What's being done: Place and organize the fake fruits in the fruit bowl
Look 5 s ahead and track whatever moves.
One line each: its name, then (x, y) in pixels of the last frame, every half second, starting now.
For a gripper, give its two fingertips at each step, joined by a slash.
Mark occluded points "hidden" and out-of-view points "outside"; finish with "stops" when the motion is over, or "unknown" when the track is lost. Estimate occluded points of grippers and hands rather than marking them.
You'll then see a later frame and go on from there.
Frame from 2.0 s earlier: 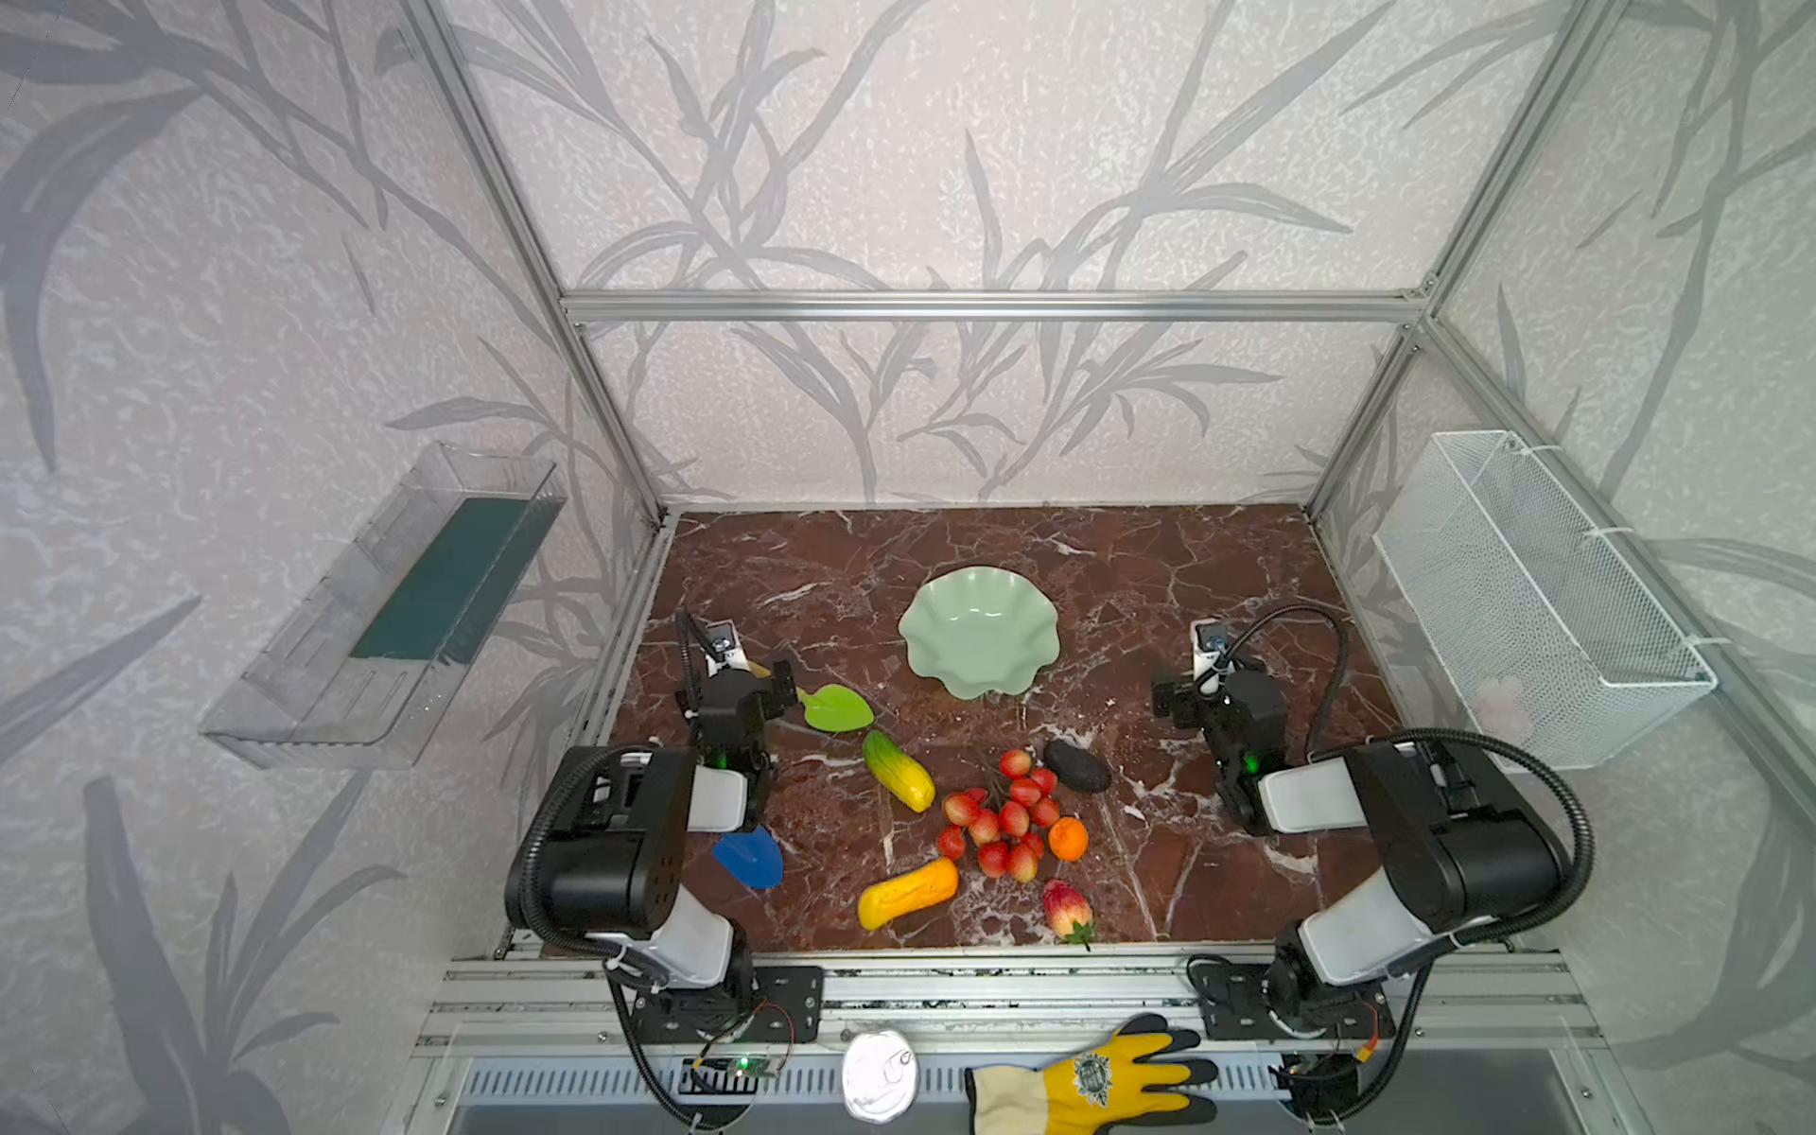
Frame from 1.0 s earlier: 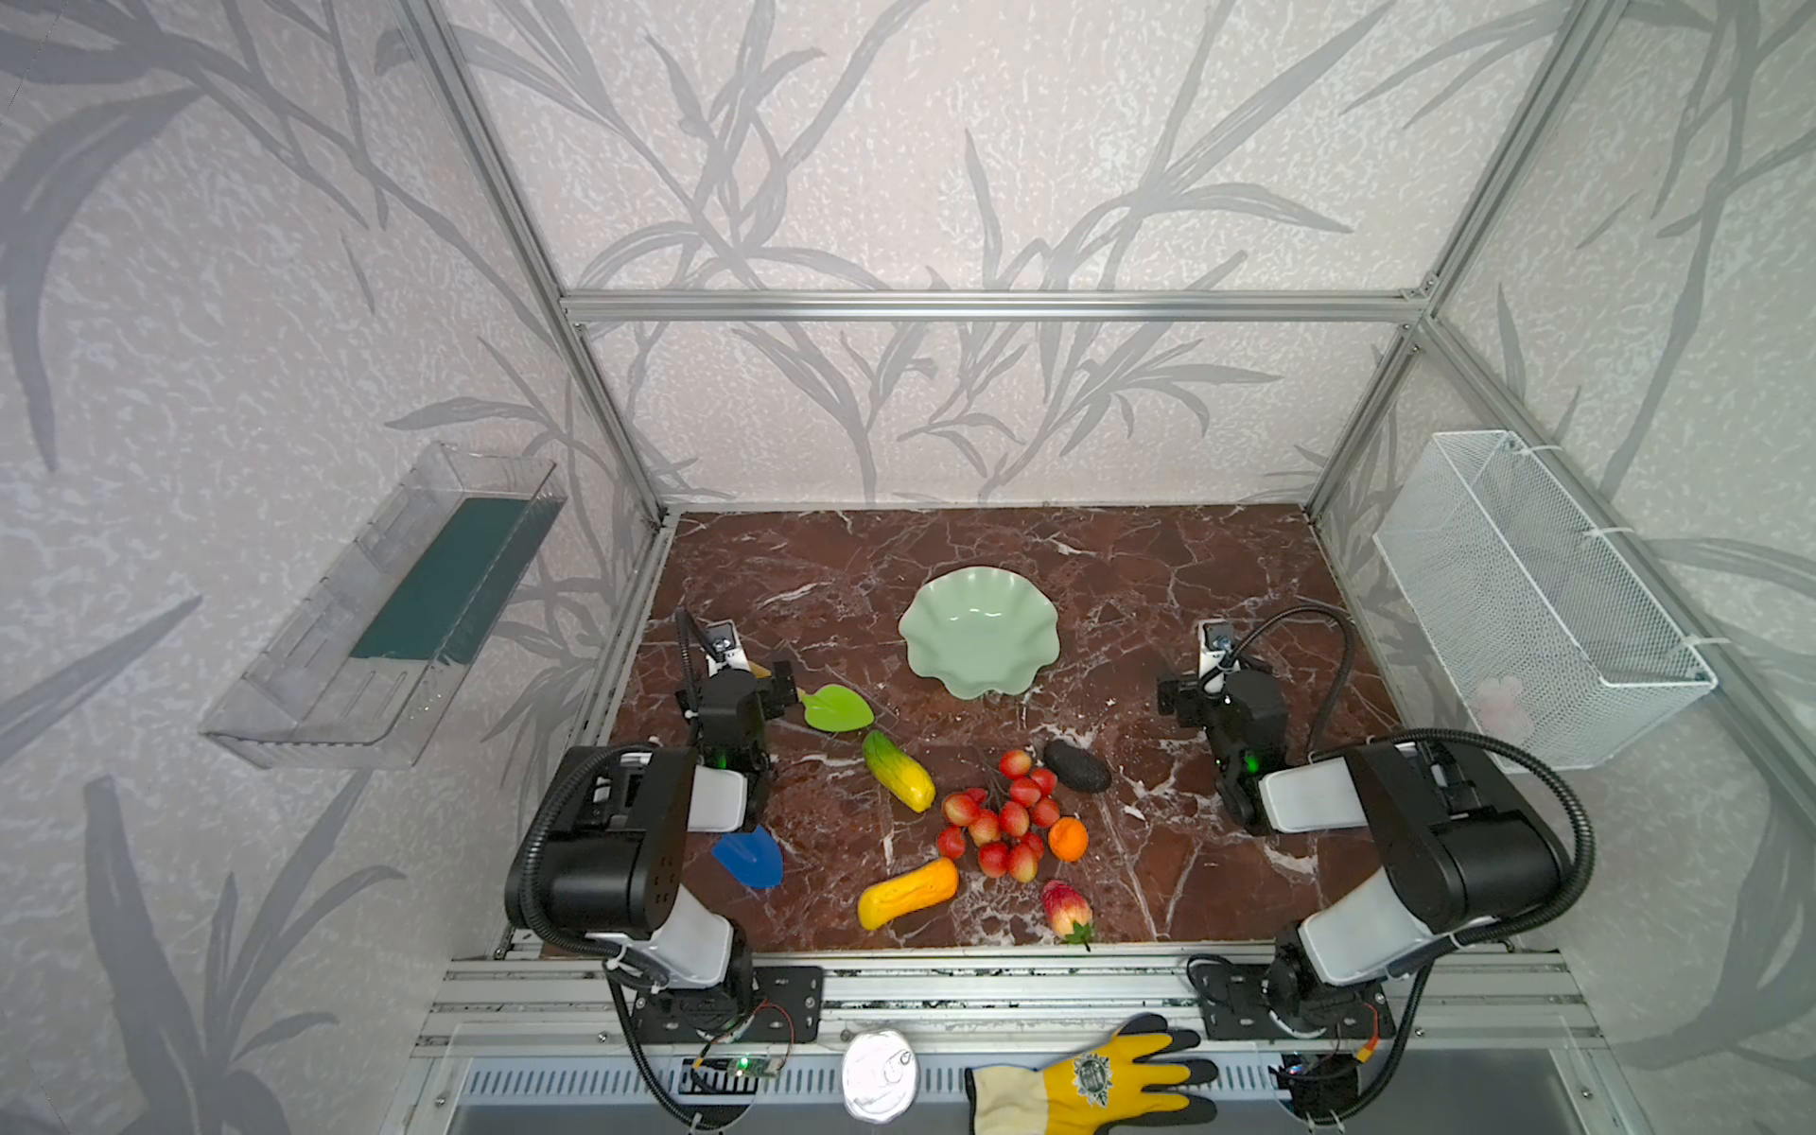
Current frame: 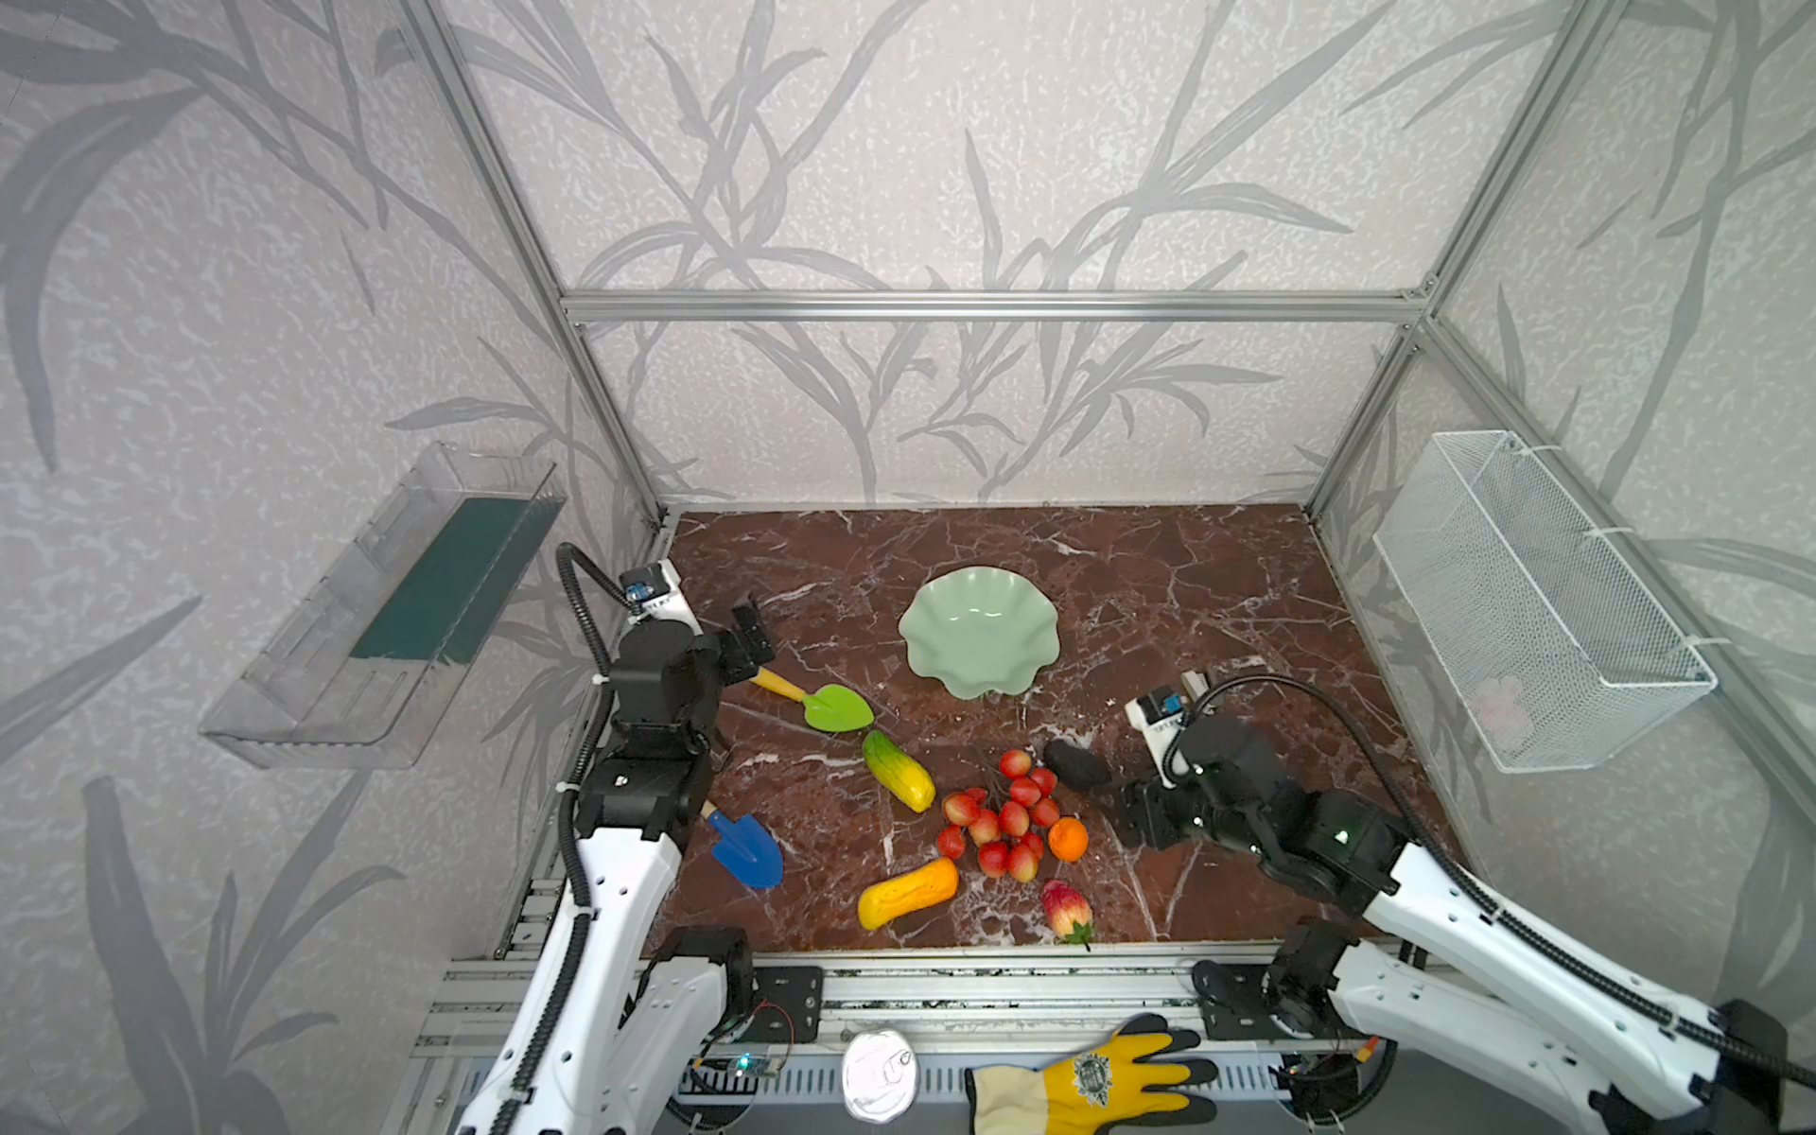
red-yellow peach: (1067, 911) (1067, 911) hidden (1070, 866) (1040, 698) hidden hidden (959, 655) stops
robot's left gripper: (675, 622)/(750, 596) (680, 648)/(754, 622) (680, 651)/(754, 624) (680, 651)/(754, 624) (672, 651)/(747, 623) (658, 655)/(734, 625) (658, 658)/(735, 628) (690, 661)/(758, 640) (809, 740)/(864, 724) (861, 763)/(914, 745) (886, 769)/(923, 755)
robot's right gripper: (1093, 794)/(1145, 771) (1061, 914)/(1109, 883) (1046, 920)/(1083, 898) (1070, 895)/(1096, 876) (1032, 705)/(1059, 691) (958, 654)/(980, 641) (947, 660)/(972, 645) (959, 640)/(1010, 613) (1022, 676)/(1081, 645) (1041, 681)/(1101, 650) (1046, 685)/(1106, 653)

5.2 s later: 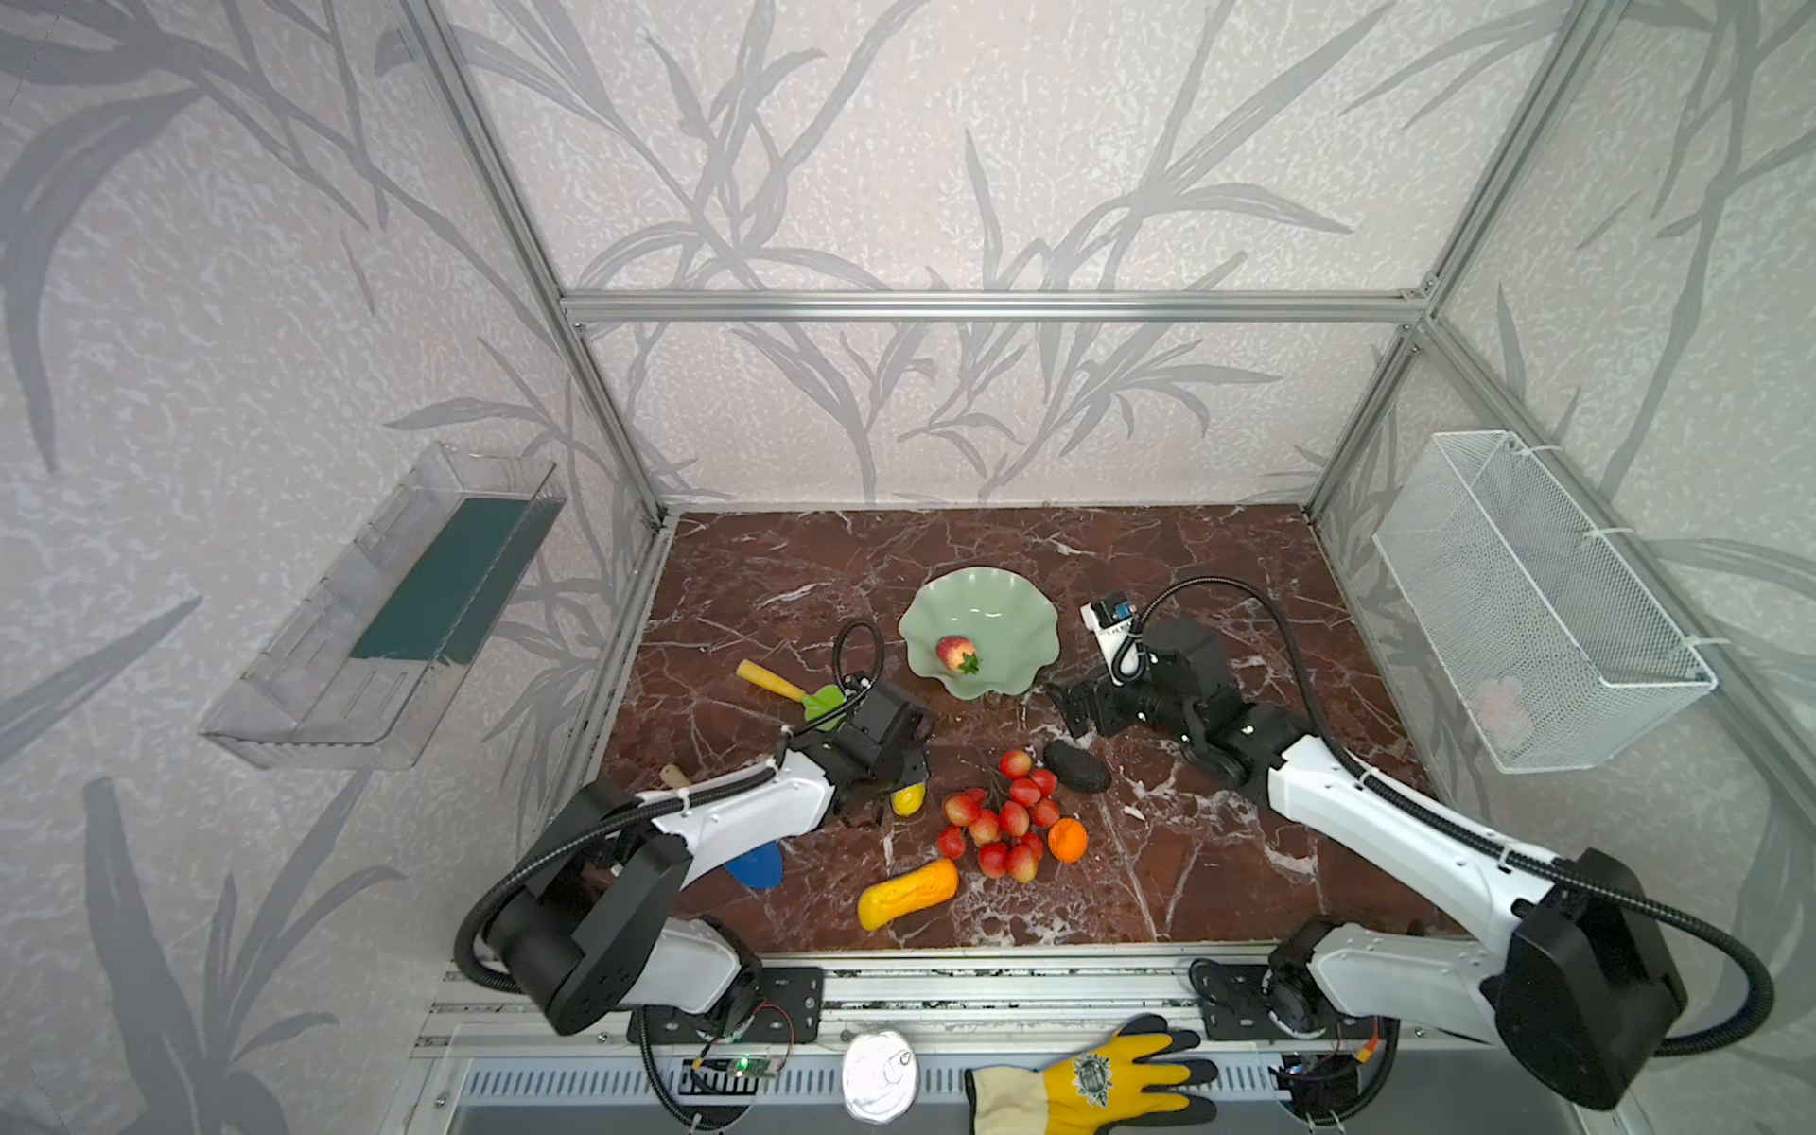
green-yellow papaya: (905, 772) (916, 699) (994, 630) (989, 633) (988, 637) stops
dark avocado: (1075, 766) (1075, 766) (1075, 766) (1075, 766) (1075, 766) (1075, 766) (1074, 765) (1069, 726) (1045, 653) (1012, 604) (1008, 624)
robot's left gripper: (891, 763)/(919, 752) (903, 683)/(932, 680) (985, 622)/(1012, 625) (979, 620)/(1004, 620) (975, 623)/(1013, 624) (940, 550)/(994, 551) (825, 628)/(885, 618) (791, 673)/(849, 655) (775, 698)/(834, 678) (787, 735)/(839, 717) (823, 756)/(869, 743)
robot's right gripper: (1046, 685)/(1106, 654) (1059, 692)/(1122, 665) (1094, 711)/(1159, 692) (1095, 723)/(1160, 704) (1089, 740)/(1152, 719) (1064, 769)/(1117, 744) (1059, 777)/(1092, 760) (1072, 748)/(1100, 735) (1025, 638)/(1052, 626) (999, 609)/(1024, 599) (988, 615)/(1031, 597)

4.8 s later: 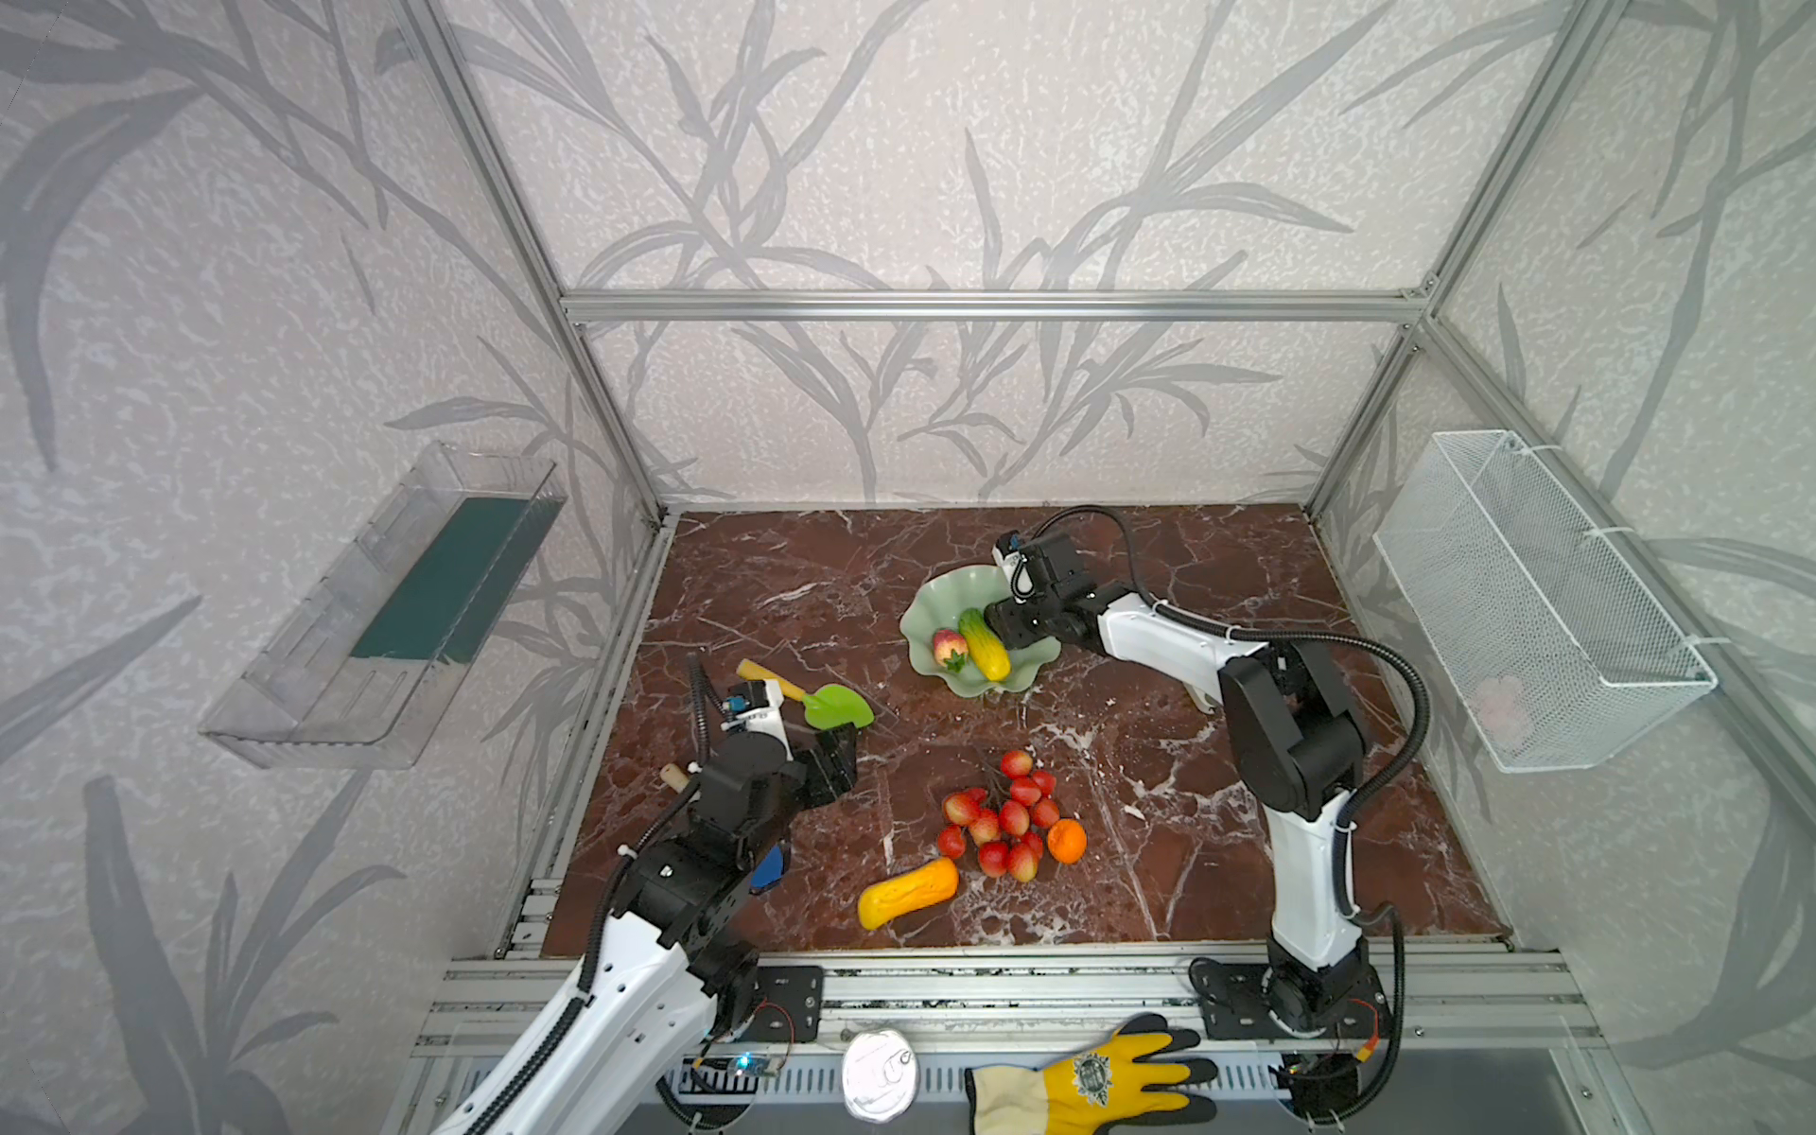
long yellow-orange fruit: (908, 894) (908, 894) (908, 894) (908, 894) (907, 889) (908, 845) (934, 667) (949, 633) stops
robot's left gripper: (806, 744)/(855, 729) (850, 764)/(896, 757) (883, 788)/(933, 799) (893, 854)/(943, 885) (894, 870)/(937, 897) (893, 826)/(920, 839) (927, 645)/(955, 651) (951, 599)/(975, 603) (944, 608)/(983, 614) (922, 537)/(977, 543) (821, 605)/(891, 602)
robot's right gripper: (992, 620)/(1027, 605) (1013, 592)/(1073, 570) (1074, 660)/(1139, 636) (1083, 677)/(1148, 656) (1089, 674)/(1155, 653) (1089, 676)/(1155, 656) (1084, 690)/(1148, 671) (1089, 738)/(1147, 723) (1071, 808)/(1123, 790) (1058, 853)/(1103, 833) (1058, 849)/(1085, 839)

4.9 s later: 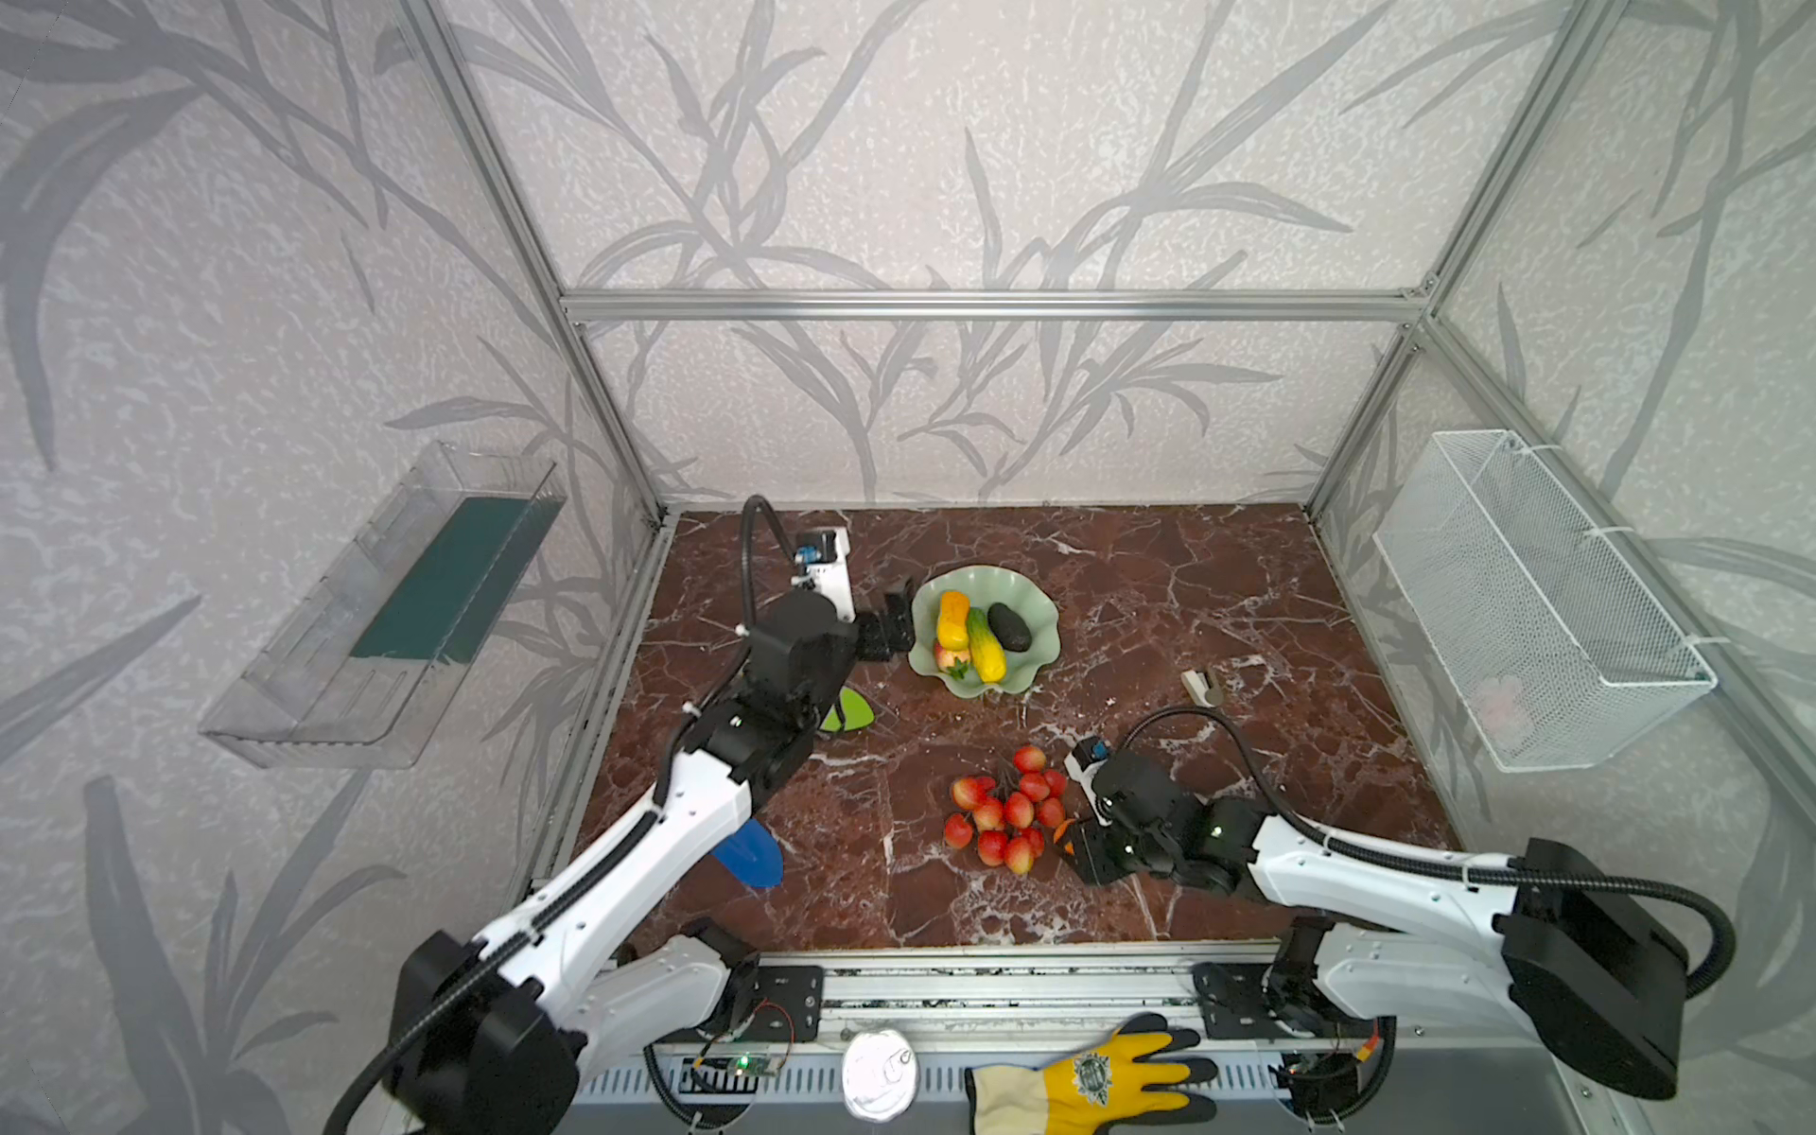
small orange: (1073, 843) (1085, 768) (1040, 666) hidden (1010, 653) hidden hidden hidden hidden hidden hidden
bunch of red lychees: (1007, 812) (1007, 812) (1007, 812) (1007, 812) (1007, 812) (1007, 812) (1019, 812) (1029, 776) (1029, 690) (990, 638) (990, 643)
robot's left gripper: (840, 579)/(909, 579) (773, 688)/(840, 673) (766, 719)/(830, 700) (751, 732)/(814, 713) (747, 736)/(812, 717) (743, 736)/(808, 717) (735, 738)/(800, 718) (736, 737)/(801, 717) (737, 722)/(804, 705) (726, 707)/(800, 691) (695, 705)/(778, 685)
robot's right gripper: (1057, 852)/(1086, 840) (1089, 810)/(1115, 799) (1019, 647)/(1045, 638) (982, 655)/(1020, 639) (973, 709)/(1012, 683) (979, 751)/(1009, 730) (990, 757)/(992, 756) (990, 707)/(992, 705) (997, 602)/(1000, 600) (959, 565)/(961, 564) (947, 600)/(1001, 573)

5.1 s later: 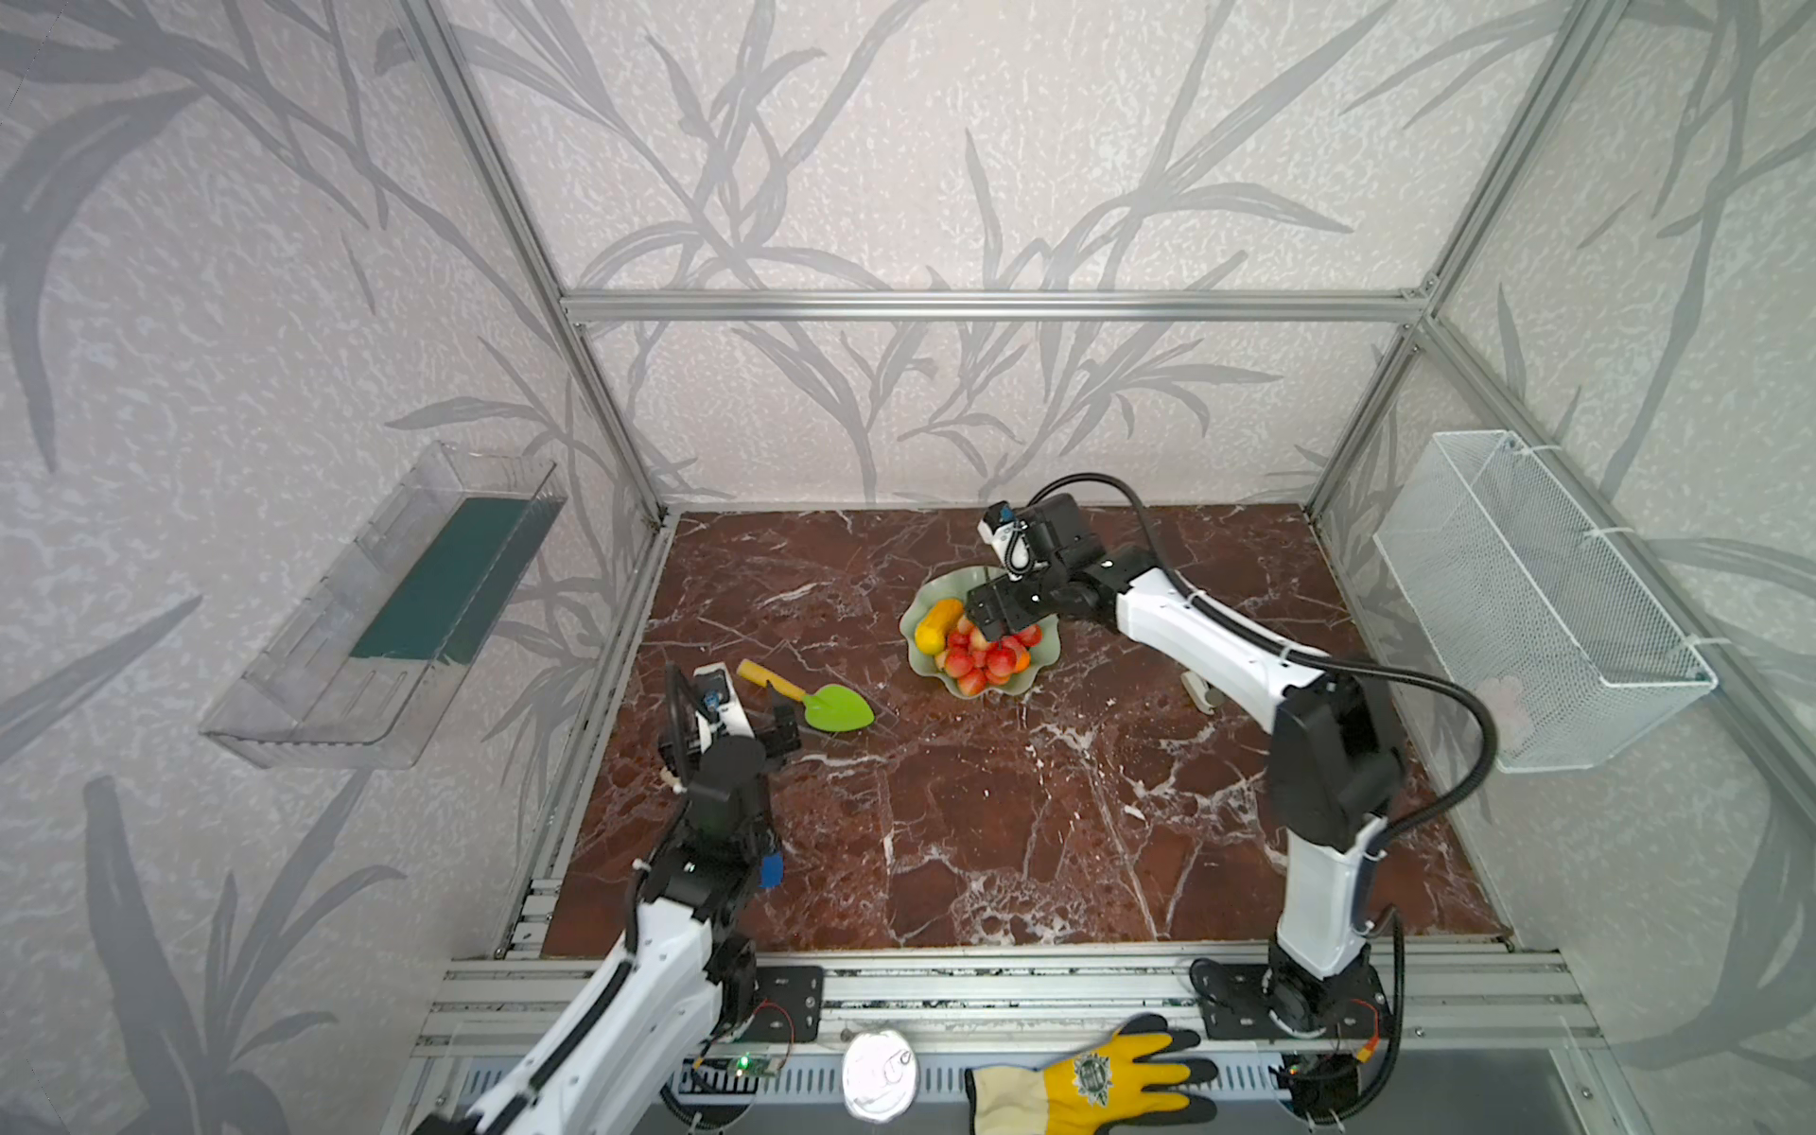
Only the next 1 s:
robot's left gripper: (686, 707)/(768, 686) (680, 699)/(751, 676) (693, 671)/(764, 652)
robot's right gripper: (967, 610)/(1022, 582) (1138, 667)/(1210, 649) (1163, 676)/(1233, 667)

